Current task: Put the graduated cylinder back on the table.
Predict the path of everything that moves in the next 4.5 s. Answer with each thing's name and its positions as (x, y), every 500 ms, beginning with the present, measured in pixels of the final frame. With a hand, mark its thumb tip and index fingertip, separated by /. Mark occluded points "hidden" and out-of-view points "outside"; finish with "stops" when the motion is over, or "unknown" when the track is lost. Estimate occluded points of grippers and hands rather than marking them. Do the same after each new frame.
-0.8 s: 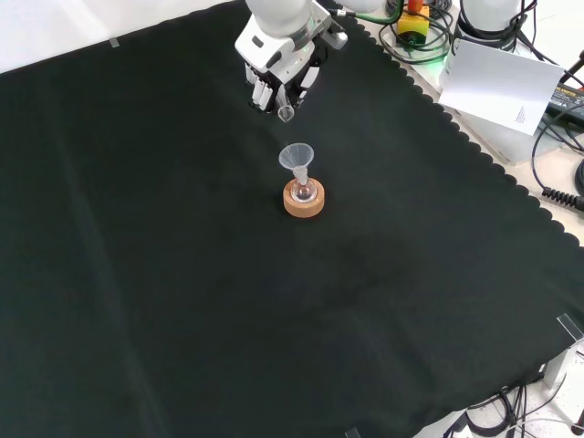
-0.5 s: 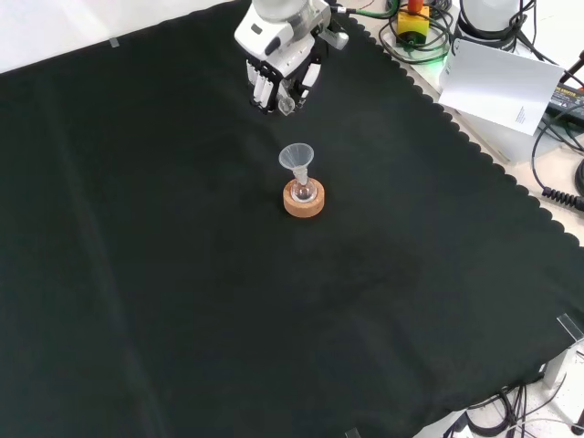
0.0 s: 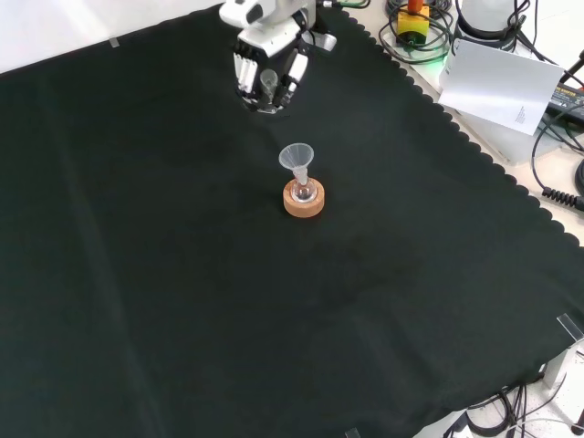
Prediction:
clear graduated cylinder: (268, 90) (236, 43) (222, 65) (216, 97) (213, 127) (206, 137) stops
white five-fingered robot hand: (278, 99)/(259, 102) (243, 55)/(223, 56) (228, 77)/(209, 78) (222, 111)/(204, 112) (218, 143)/(202, 144) (211, 151)/(194, 153) (214, 150)/(193, 153) (217, 148)/(189, 153) (217, 142)/(181, 143) (217, 132)/(172, 131)

